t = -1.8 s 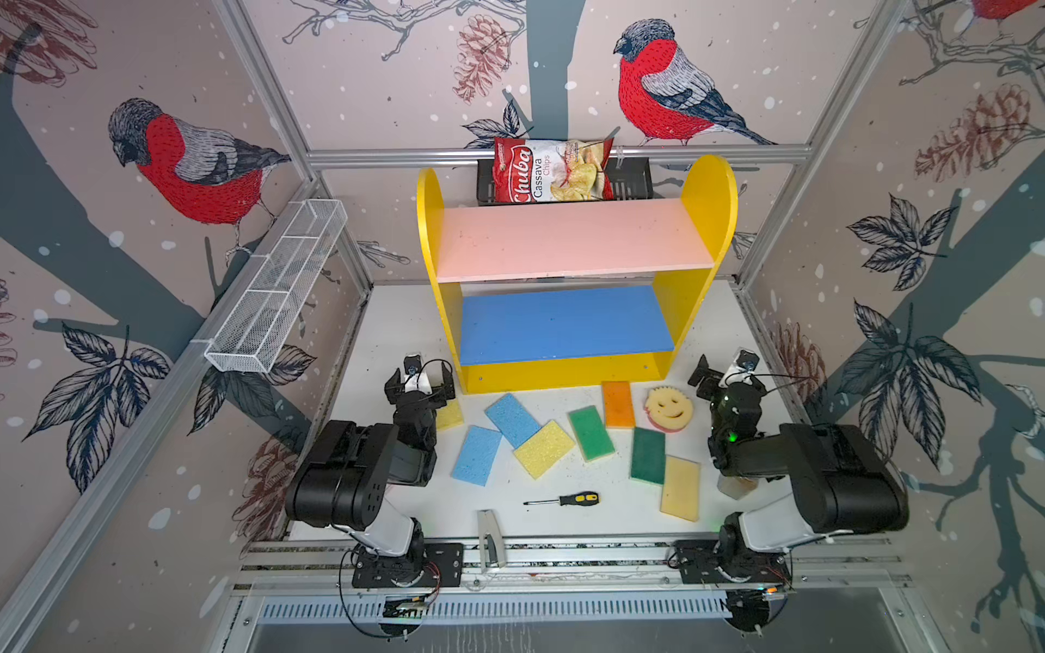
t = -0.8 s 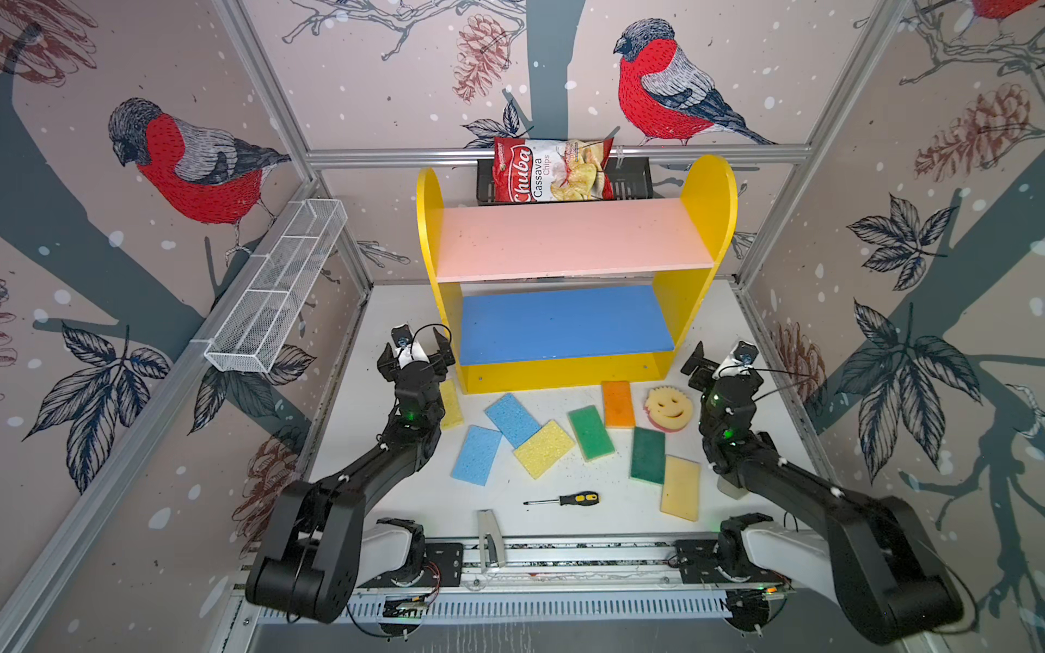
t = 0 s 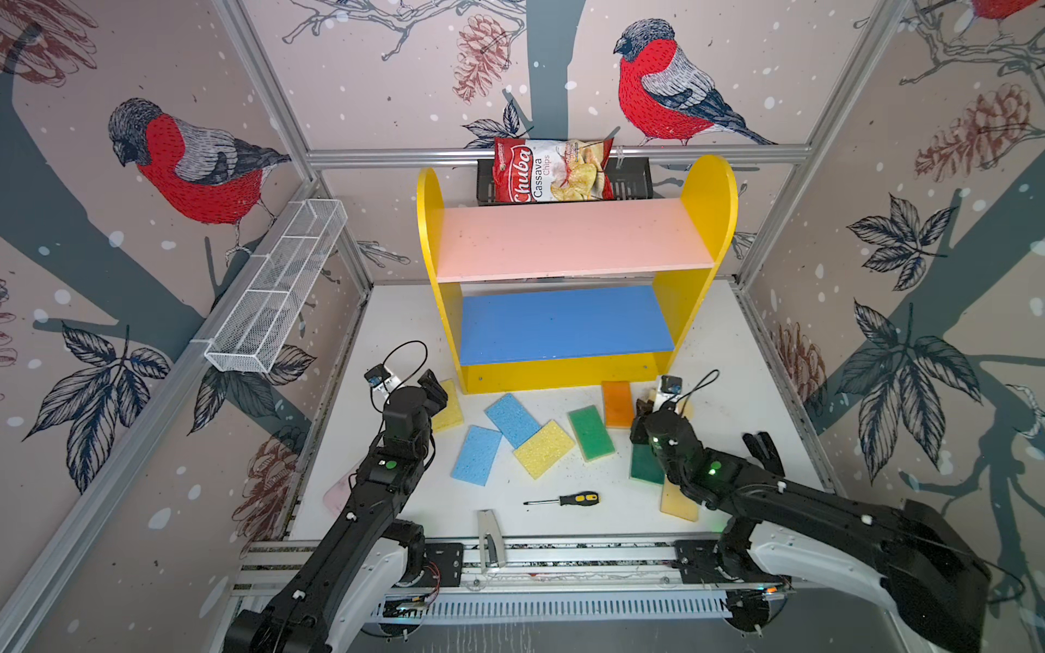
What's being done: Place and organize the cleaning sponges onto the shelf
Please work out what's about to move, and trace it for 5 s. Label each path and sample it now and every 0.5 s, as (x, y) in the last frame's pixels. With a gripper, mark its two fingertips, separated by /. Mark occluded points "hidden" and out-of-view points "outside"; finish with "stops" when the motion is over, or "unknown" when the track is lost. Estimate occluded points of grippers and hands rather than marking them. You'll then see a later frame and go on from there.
bright green sponge: (591, 433) (591, 433) (591, 433) (591, 433) (591, 433) (591, 433) (591, 433) (590, 433) (588, 433) (588, 428) (576, 417)
robot's left gripper: (409, 387)/(430, 372) (457, 412)/(476, 403) (480, 411)/(501, 403) (485, 405)/(506, 396) (482, 408)/(501, 397) (471, 421)/(489, 408) (463, 426)/(482, 412) (470, 417)/(490, 404) (492, 401)/(511, 392) (504, 392)/(524, 383) (516, 387)/(535, 379)
robot's right gripper: (638, 401)/(647, 402) (608, 421)/(620, 421) (603, 434)/(617, 434) (597, 428)/(615, 428) (548, 415)/(566, 406) (520, 418)/(537, 405) (530, 421)/(550, 407) (581, 422)/(603, 417) (594, 432)/(612, 430) (595, 439)/(601, 438) (592, 413)/(593, 413)

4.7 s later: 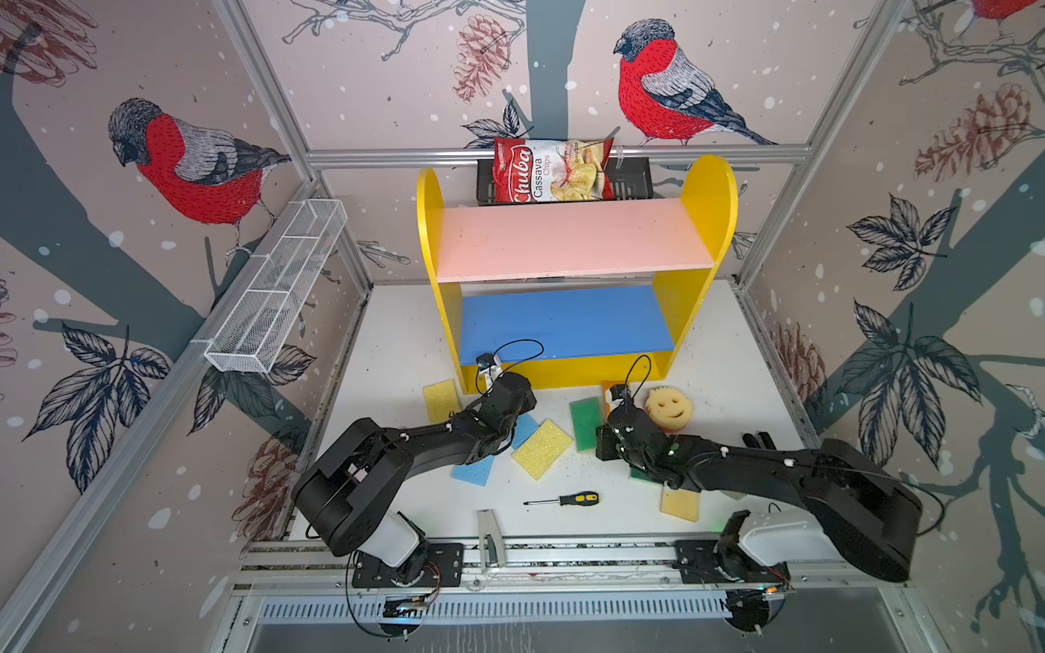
bright green sponge: (588, 424) (566, 410) (545, 396) (536, 389) (527, 381) (521, 380) (518, 382) (516, 391) (516, 392) (511, 379) (511, 375)
robot's left gripper: (508, 390)/(527, 381) (517, 394)/(540, 383) (532, 402)/(542, 396) (534, 388)/(534, 387) (517, 382)/(518, 381) (510, 382)/(511, 382) (510, 381)/(511, 381) (488, 396)/(504, 384) (468, 406)/(485, 391) (473, 412)/(489, 398) (478, 411)/(494, 397)
robot's right gripper: (597, 431)/(598, 431) (580, 405)/(581, 405) (554, 404)/(555, 404) (550, 397)/(551, 397) (548, 400)/(564, 397) (533, 401)/(542, 401) (533, 396)/(533, 396) (532, 412)/(532, 412) (529, 402)/(529, 402) (512, 387)/(513, 387) (516, 388)/(524, 388)

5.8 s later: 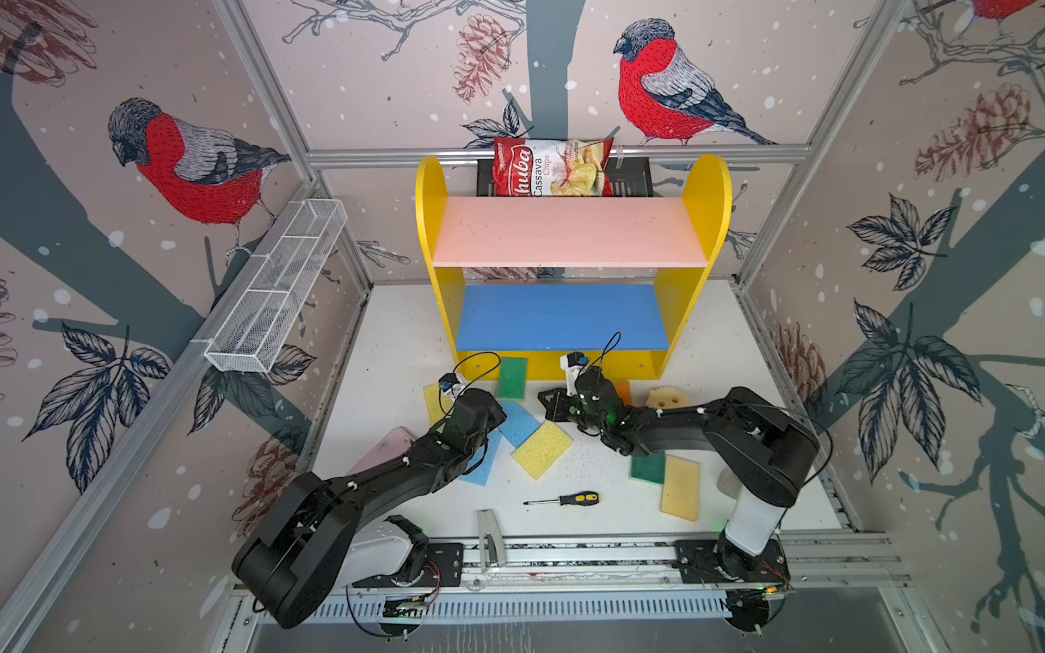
robot's left gripper: (492, 401)/(494, 400) (513, 399)/(514, 398) (514, 401)/(515, 401) (516, 388)/(517, 387) (511, 392)/(512, 391) (501, 402)/(502, 401) (511, 413)/(512, 412) (511, 397)/(512, 396) (507, 404)/(507, 403) (510, 395)/(511, 395) (512, 391)/(512, 390)
robot's right gripper: (539, 395)/(540, 395) (549, 404)/(550, 404) (549, 406)/(550, 406) (548, 406)/(548, 406) (548, 408)/(548, 408) (551, 411)/(551, 411) (561, 397)/(561, 397) (570, 393)/(571, 393) (572, 399)/(573, 399) stops

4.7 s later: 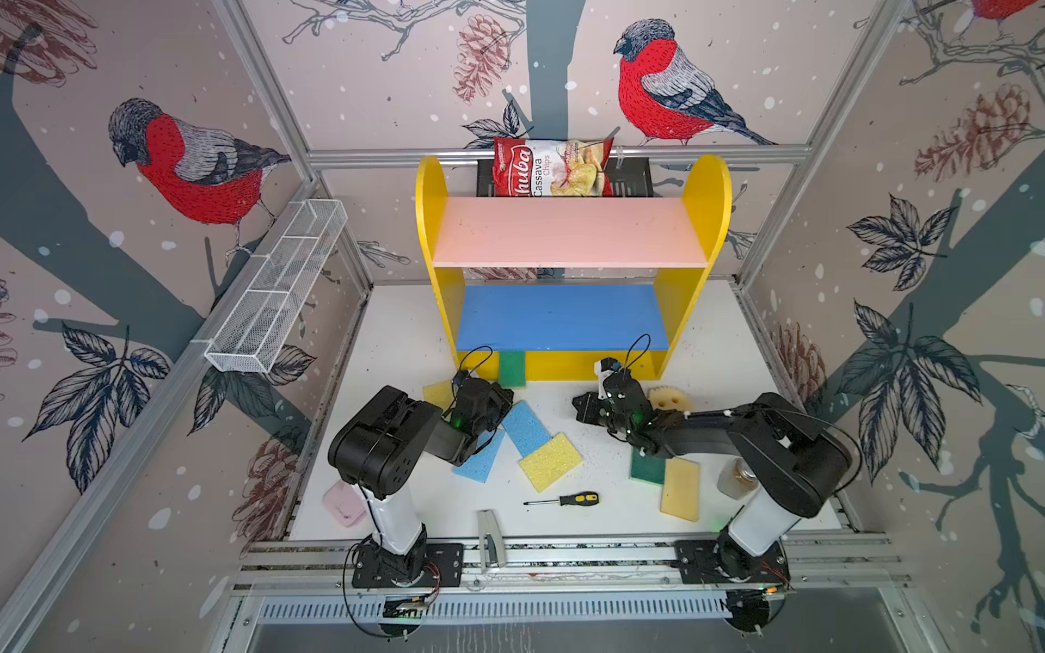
orange sponge: hidden hidden hidden hidden hidden hidden (617, 403) (617, 403) (599, 406) (579, 411) (577, 406)
robot's left gripper: (511, 393)/(512, 392) (513, 386)/(514, 386) (514, 382)/(514, 382) (513, 376)/(514, 375) (514, 378)/(514, 377) (509, 370)/(510, 369) (480, 386)/(488, 380) (505, 387)/(522, 381) (517, 391)/(534, 385) (528, 391)/(546, 386) (518, 383)/(535, 377)
robot's right gripper: (573, 401)/(574, 401) (572, 405)/(573, 406) (571, 405)/(572, 406) (572, 405)/(573, 405) (572, 405)/(573, 405) (571, 403)/(573, 403) (610, 402)/(613, 402) (630, 400)/(637, 402) (605, 402)/(611, 404) (588, 408)/(603, 410) (583, 417)/(591, 418)

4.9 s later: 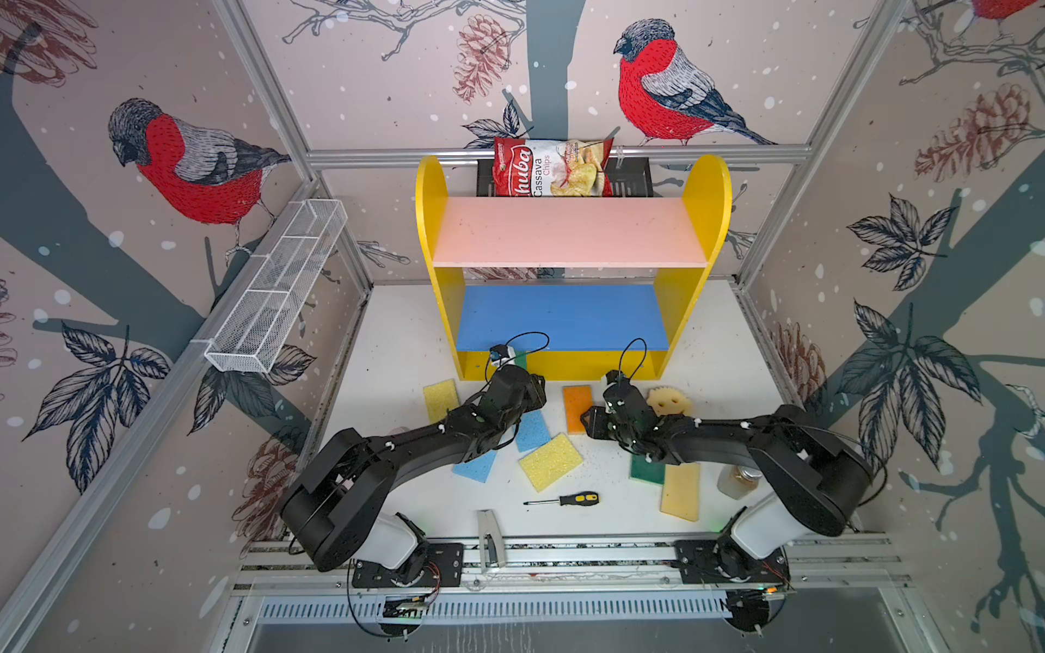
orange sponge: (578, 410) (573, 395) (572, 382) (569, 377) (560, 375) (560, 375) (560, 375) (560, 372) (559, 369) (557, 365) (555, 360)
robot's right gripper: (582, 418)/(596, 420) (581, 404)/(582, 404) (576, 390)/(577, 390) (576, 385)/(577, 385) (567, 383)/(573, 383) (572, 384)/(587, 385) (570, 411)/(571, 411) (562, 404)/(562, 404) (557, 394)/(558, 394) (566, 392)/(566, 392) (555, 387)/(555, 388)

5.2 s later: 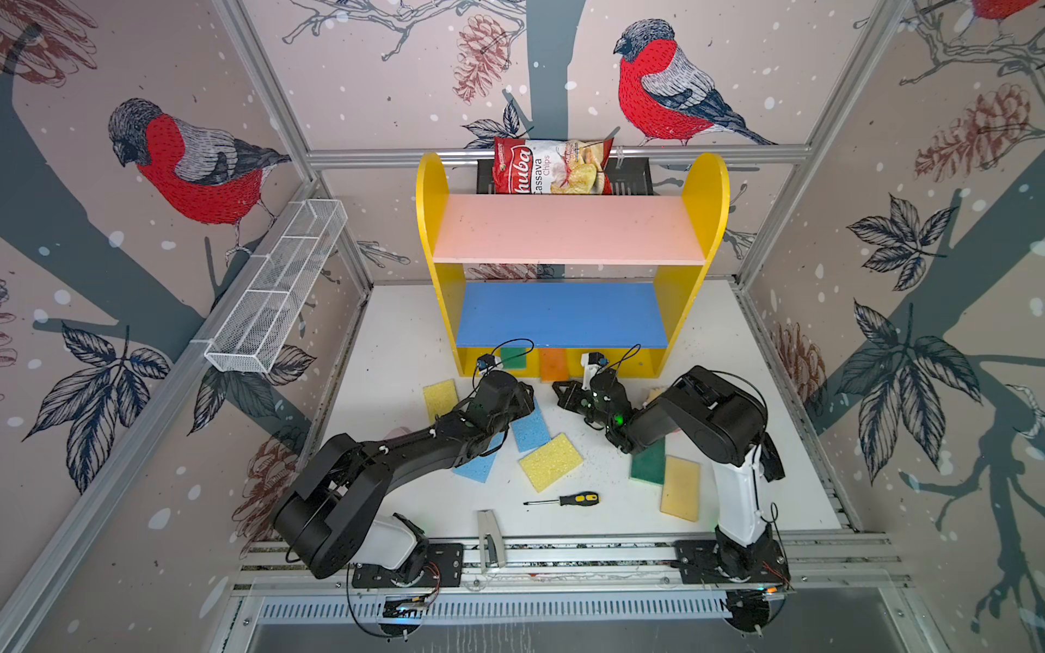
dark green sponge: (648, 455) (648, 455) (648, 455) (648, 455) (648, 455) (648, 455) (648, 455) (648, 455) (602, 440) (590, 435) (588, 434)
robot's left gripper: (515, 396)/(532, 389) (516, 395)/(532, 388) (516, 395)/(533, 388) (516, 395)/(533, 388) (516, 395)/(533, 388) (498, 370)/(517, 363) (470, 358)/(493, 348) (466, 358)/(490, 347) (475, 362)/(498, 352) (474, 367)/(498, 357) (486, 369)/(503, 362)
robot's right gripper: (554, 385)/(555, 385) (552, 379)/(553, 379) (553, 374)/(553, 374) (552, 373)/(553, 373) (554, 374)/(555, 375) (576, 394)/(579, 394) (618, 402)/(625, 404) (641, 421)/(662, 431) (590, 412)/(608, 419) (584, 415)/(605, 420) (591, 432)/(610, 435)

